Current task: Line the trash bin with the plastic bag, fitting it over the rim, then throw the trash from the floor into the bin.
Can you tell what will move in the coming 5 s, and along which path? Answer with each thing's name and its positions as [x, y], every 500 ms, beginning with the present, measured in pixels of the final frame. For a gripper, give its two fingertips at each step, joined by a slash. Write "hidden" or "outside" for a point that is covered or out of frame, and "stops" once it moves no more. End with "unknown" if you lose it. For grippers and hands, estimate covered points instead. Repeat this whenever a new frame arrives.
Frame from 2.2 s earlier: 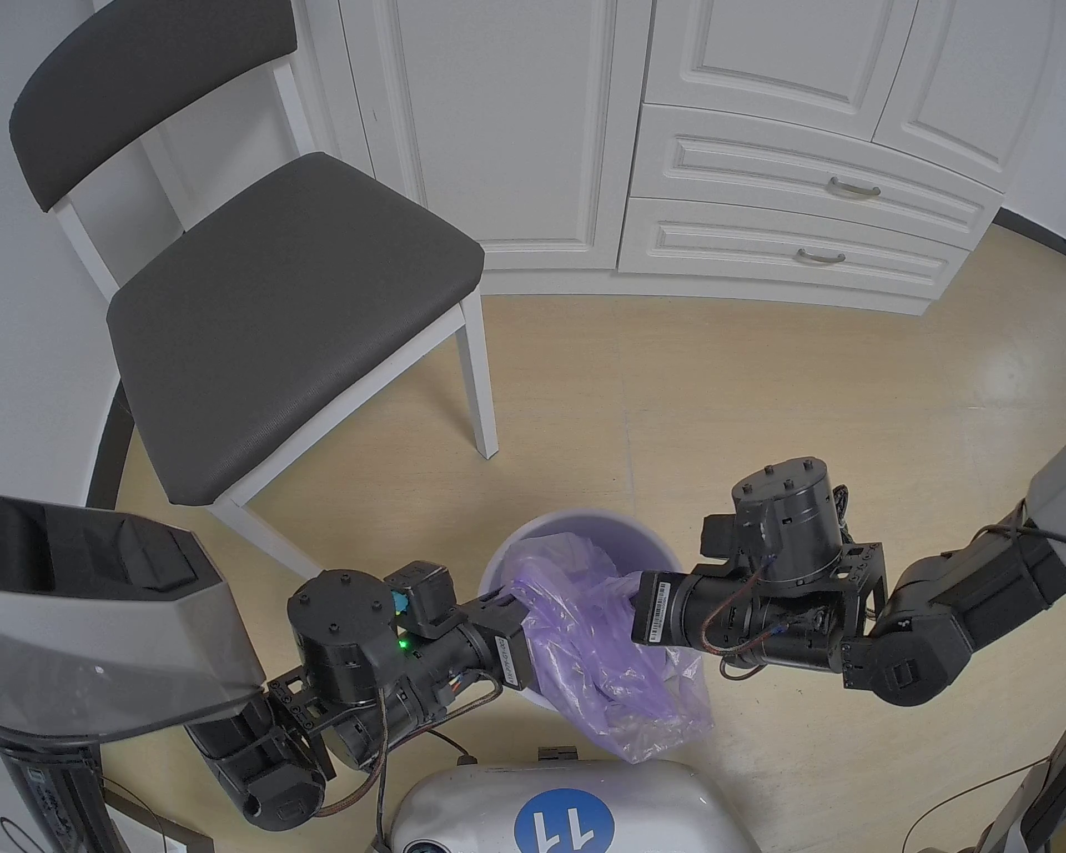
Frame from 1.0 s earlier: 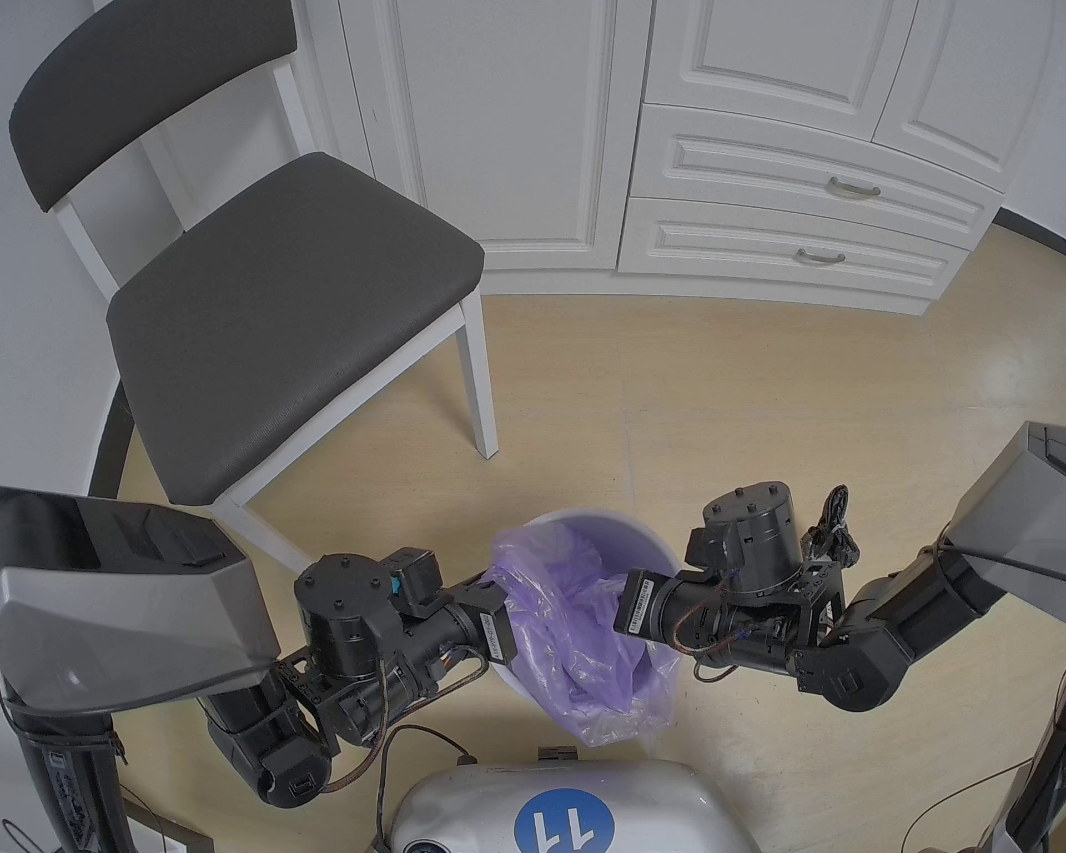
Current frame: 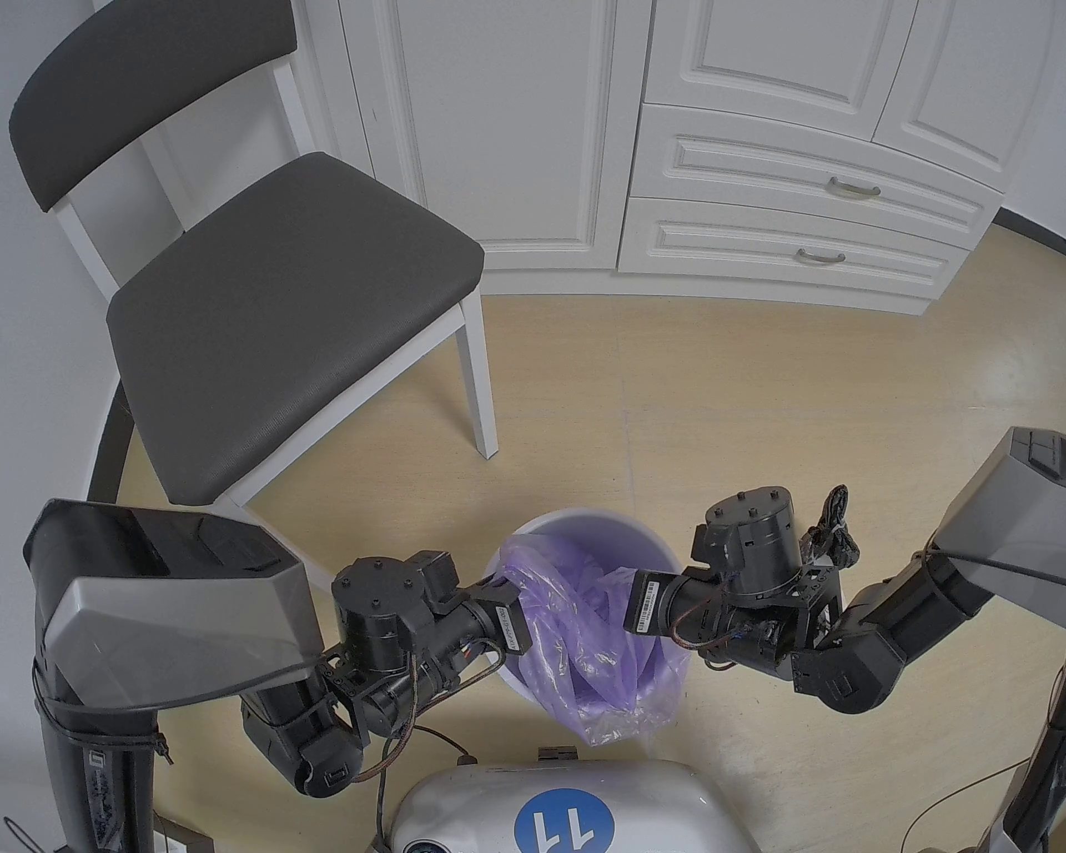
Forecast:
robot's left gripper: [520, 575]/[525, 575] [511, 546]/[515, 545] [471, 574]/[475, 574] [446, 567]/[451, 567] [430, 590]/[435, 591] [415, 619]/[419, 620] [426, 639]/[431, 641] [434, 622]/[438, 623] [437, 629]/[441, 630] stops
robot's right gripper: [628, 588]/[632, 588] [645, 563]/[649, 564] [713, 579]/[717, 578] [762, 596]/[766, 594] [792, 622]/[796, 619] [805, 648]/[808, 645] [790, 675]/[793, 671] [773, 671]/[776, 668] [754, 670]/[757, 667] [749, 689]/[766, 674] [735, 706]/[794, 647]

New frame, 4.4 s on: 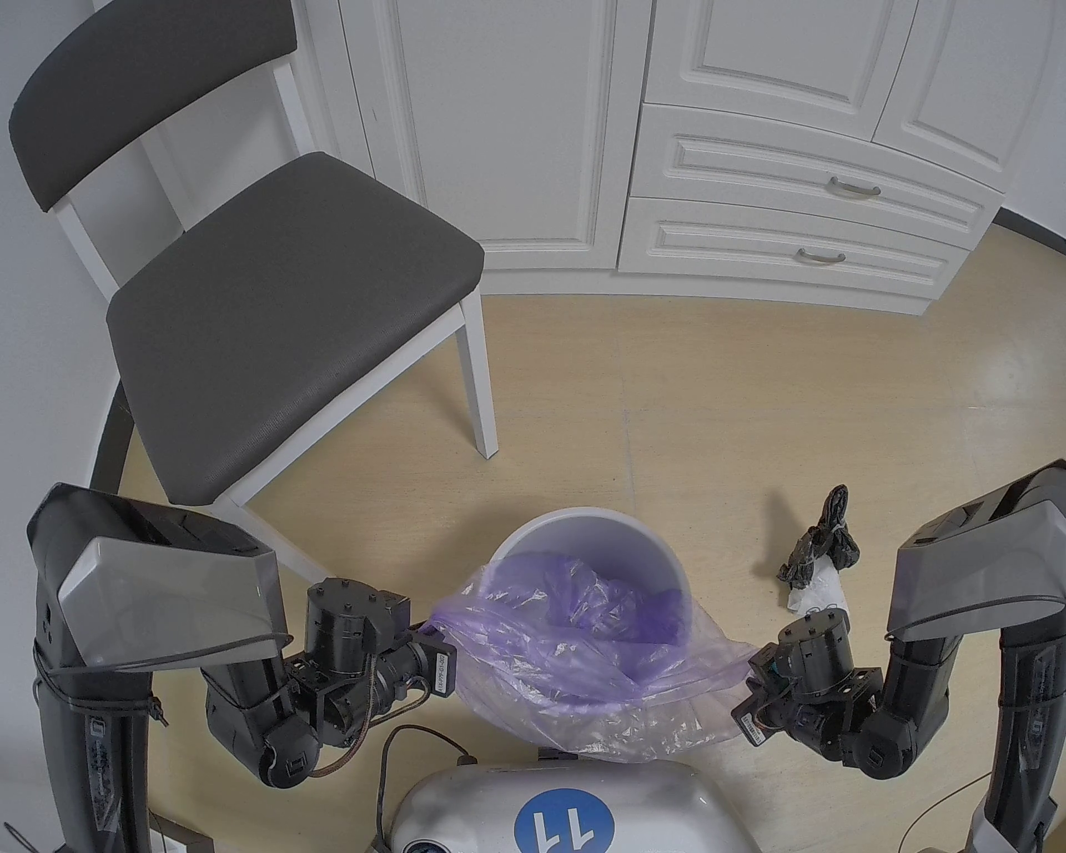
robot's left gripper: [440, 629]/[445, 630] [438, 630]/[443, 631] [436, 623]/[440, 625] [427, 611]/[431, 612] [376, 593]/[454, 612] [373, 593]/[451, 612] [369, 587]/[447, 605] [365, 580]/[444, 597] [365, 579]/[443, 596] [362, 569]/[442, 587] [358, 563]/[439, 581]
robot's right gripper: [754, 683]/[758, 679] [732, 708]/[792, 650] [742, 697]/[789, 636] [711, 667]/[771, 609] [626, 697]/[697, 634] [619, 702]/[685, 647] [657, 634]/[660, 632] [648, 620]/[668, 607] [621, 645]/[693, 597] [629, 662]/[701, 613] [614, 648]/[678, 601]

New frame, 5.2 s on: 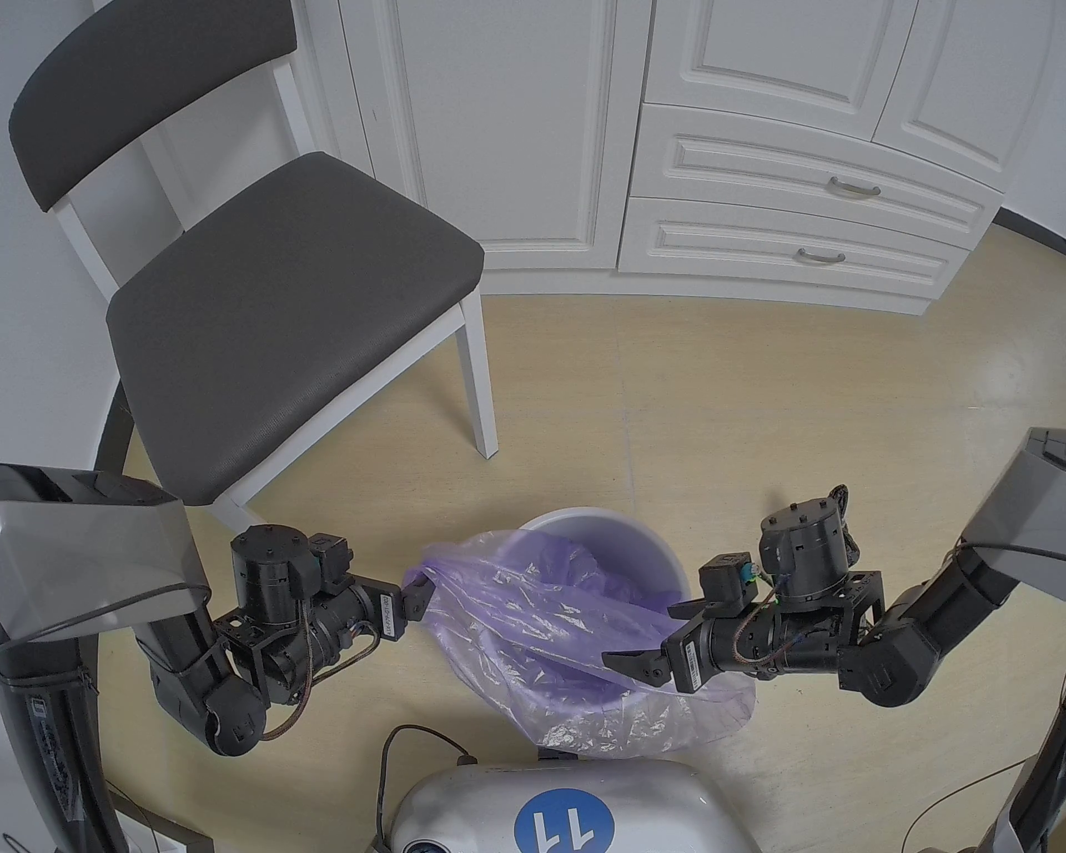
purple plastic bag: [576, 641] [576, 641] [576, 628] [576, 615] [577, 602] [581, 592] [586, 600] stops
robot's left gripper: [353, 560]/[433, 578] [353, 560]/[433, 578] [361, 571]/[439, 590] [377, 589]/[444, 614] [372, 585]/[437, 610] [372, 576]/[438, 601] [373, 570]/[439, 595] [371, 536]/[451, 554] [365, 549]/[453, 566] [354, 525]/[445, 540] [382, 524]/[474, 541]
robot's right gripper: [608, 658]/[670, 613] [591, 670]/[650, 627] [614, 639]/[617, 637] [611, 540]/[615, 540] [601, 490]/[605, 491] [600, 467]/[618, 473] [597, 457]/[670, 469] [638, 531]/[718, 516] [678, 539]/[758, 520] [700, 557]/[782, 528] [686, 587]/[766, 555]

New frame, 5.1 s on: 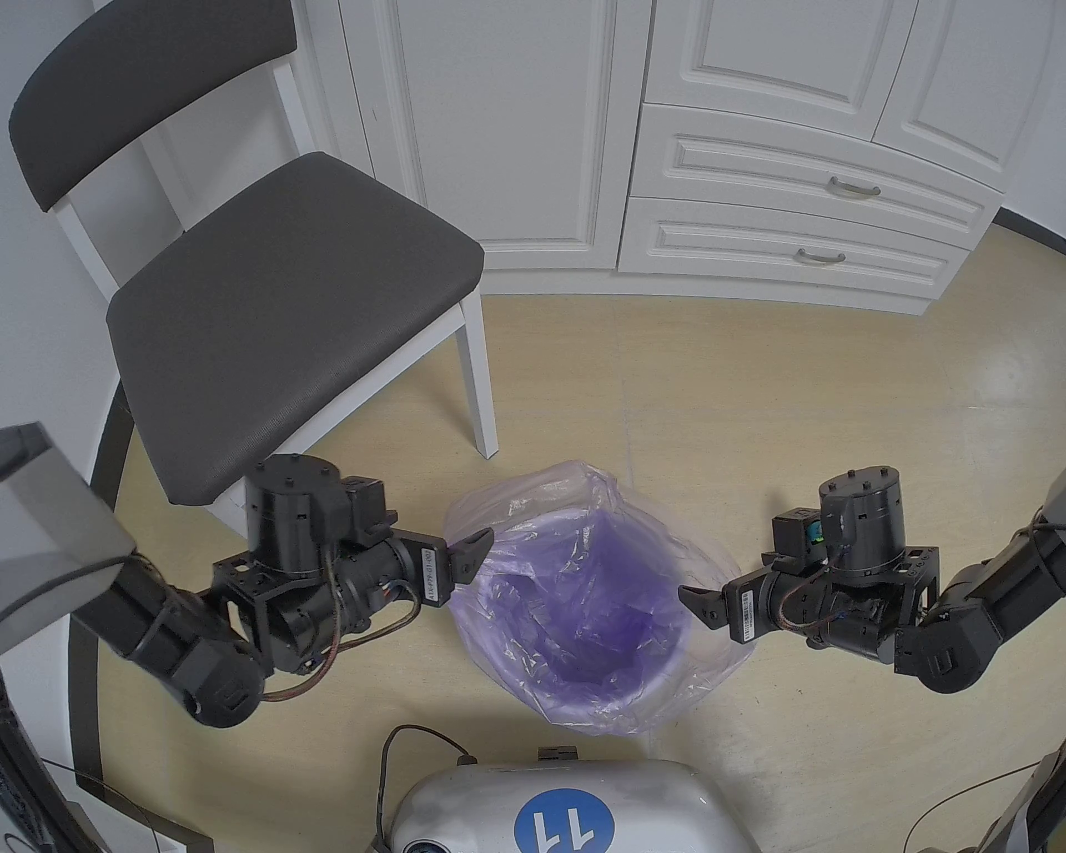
robot's left gripper: [397, 522]/[488, 539] [420, 520]/[499, 532] [411, 510]/[486, 509] [421, 494]/[493, 483] [404, 525]/[473, 516] [375, 546]/[452, 546] [377, 529]/[457, 529] [381, 522]/[463, 523] [379, 515]/[462, 515] [402, 524]/[488, 528] [459, 552]/[551, 568]
robot's right gripper: [684, 592]/[763, 560] [695, 594]/[768, 570] [709, 551]/[779, 538] [708, 532]/[774, 531] [709, 558]/[773, 555] [721, 579]/[789, 560] [723, 598]/[792, 566] [705, 655]/[772, 608] [669, 710]/[734, 655] [657, 730]/[720, 672] [698, 685]/[763, 626]

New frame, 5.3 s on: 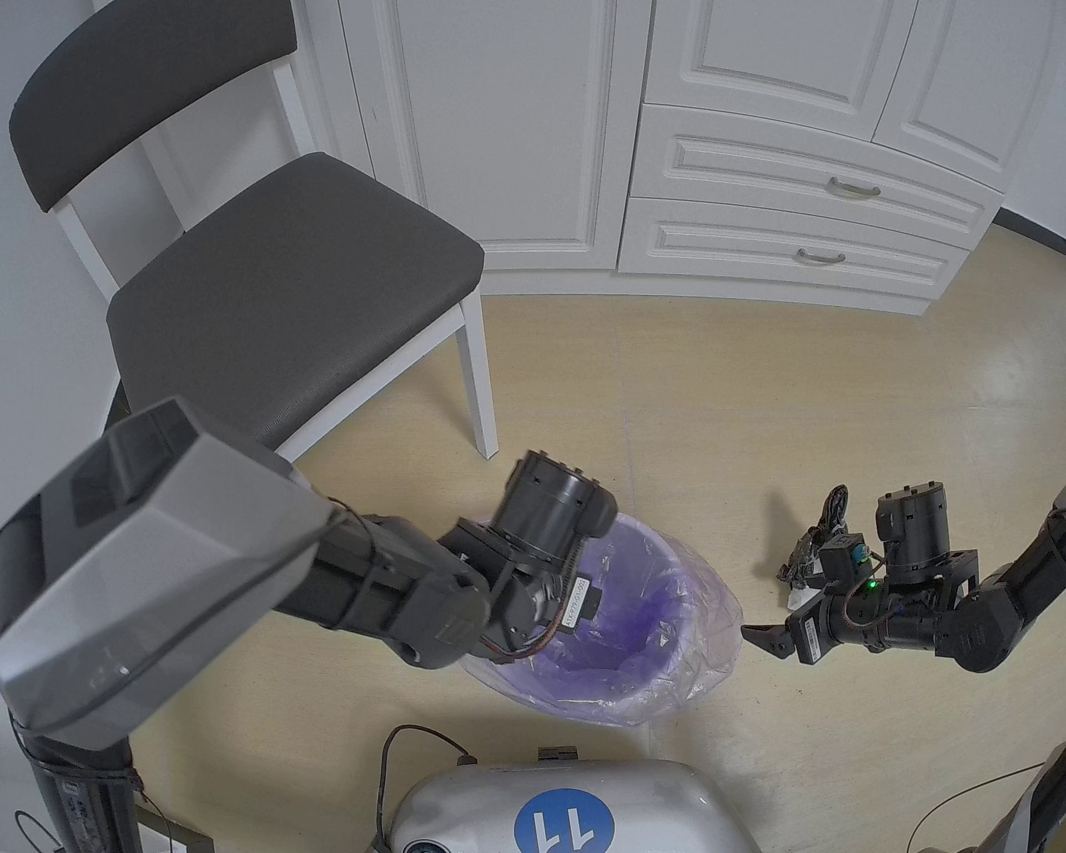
purple plastic bag: [586, 615] [585, 615] [583, 616] [579, 616] [582, 598] [595, 553] [603, 531] [613, 533] [630, 545] [630, 558] [630, 565]
white round trash bin: [586, 610] [586, 610] [586, 610] [589, 610] [598, 595] [606, 549] [611, 526] stops
robot's left gripper: [488, 562]/[580, 592] [472, 627]/[557, 667] [441, 652]/[530, 689] [417, 667]/[503, 702] [414, 647]/[496, 670] [440, 614]/[522, 625] [448, 604]/[530, 614] [456, 583]/[552, 606] [448, 564]/[546, 584] [470, 525]/[565, 537] [527, 520]/[619, 535]
robot's right gripper: [746, 631]/[808, 584] [695, 621]/[761, 587] [646, 699]/[712, 651] [658, 737]/[719, 683] [641, 699]/[710, 662] [635, 647]/[707, 627] [658, 631]/[728, 611] [715, 616]/[780, 572] [725, 697]/[778, 631] [684, 732]/[736, 664] [682, 747]/[732, 680]

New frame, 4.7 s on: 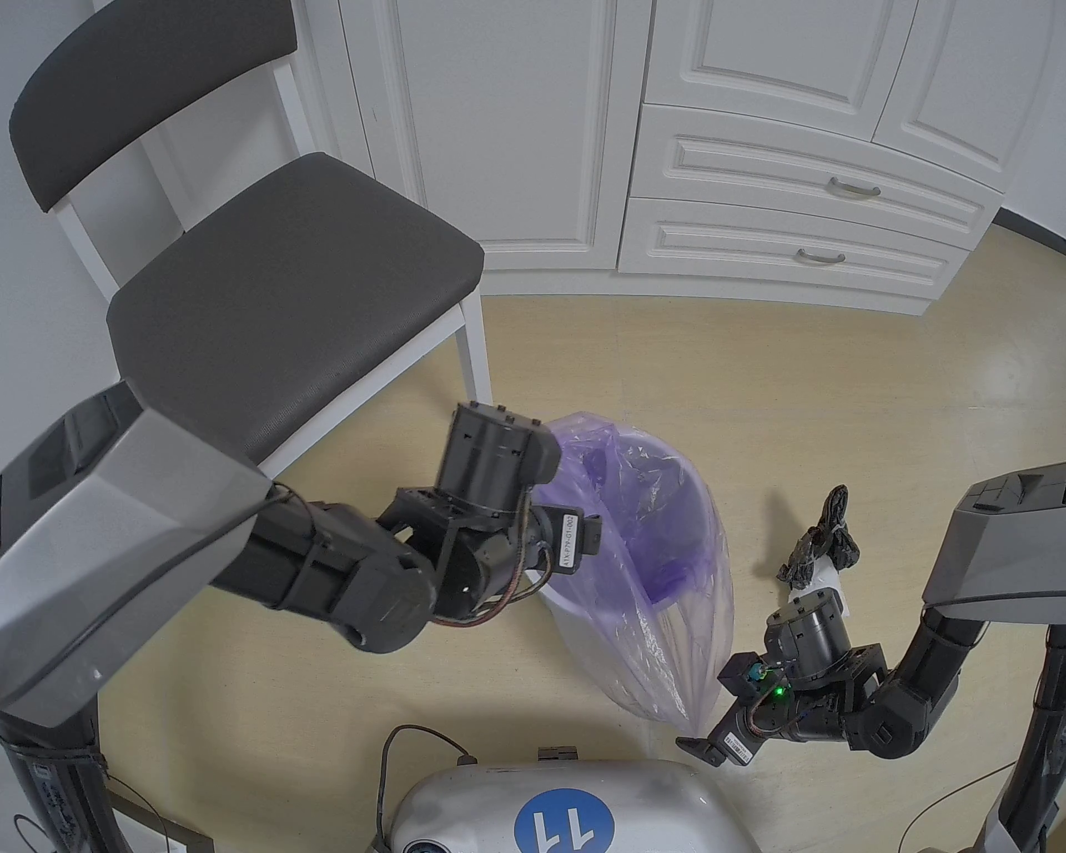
purple plastic bag: [630, 563] [628, 565] [613, 565] [606, 565] [607, 566] [612, 566] [618, 566] [613, 566] [602, 556] [592, 545] [602, 553]
white round trash bin: [613, 528] [613, 528] [607, 529] [608, 532] [616, 536] [621, 539] [623, 540] [620, 540] [605, 530] [591, 520] [601, 529]
robot's left gripper: [498, 512]/[594, 526] [536, 527]/[617, 539] [524, 564]/[529, 564] [488, 545]/[492, 545] [493, 535]/[498, 535] [480, 548]/[484, 548] [441, 554]/[517, 550] [435, 526]/[521, 531] [477, 464]/[558, 467] [456, 452]/[531, 452] [462, 465]/[537, 463]
robot's right gripper: [683, 741]/[734, 674] [681, 749]/[731, 682] [695, 740]/[746, 673] [729, 686]/[784, 622] [707, 639]/[772, 590] [650, 620]/[726, 590] [674, 629]/[748, 592] [678, 619]/[752, 583] [695, 615]/[768, 579] [725, 621]/[794, 584] [724, 624]/[791, 587]

